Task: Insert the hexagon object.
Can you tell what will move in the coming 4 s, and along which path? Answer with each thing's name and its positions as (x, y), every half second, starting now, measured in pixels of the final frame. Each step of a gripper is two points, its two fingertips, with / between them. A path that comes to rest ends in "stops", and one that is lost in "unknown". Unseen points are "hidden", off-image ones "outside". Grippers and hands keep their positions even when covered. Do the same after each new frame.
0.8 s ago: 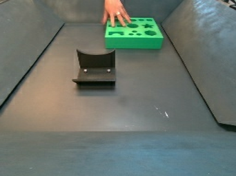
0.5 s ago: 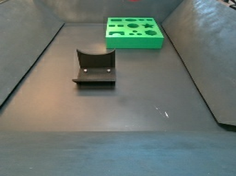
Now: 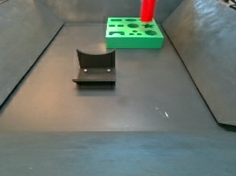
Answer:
red hexagonal peg: (148, 7) (149, 14) (149, 19) (151, 19) (152, 19) (154, 20) (154, 21) (153, 25) (152, 29)
robot gripper: (141, 2)/(156, 3) (143, 9)/(158, 10) (143, 14)/(158, 15) (145, 14)/(160, 15) (146, 15)/(161, 15) (147, 15)/(162, 16) (148, 17)/(163, 17) (147, 21)/(162, 21) (147, 26)/(160, 26)

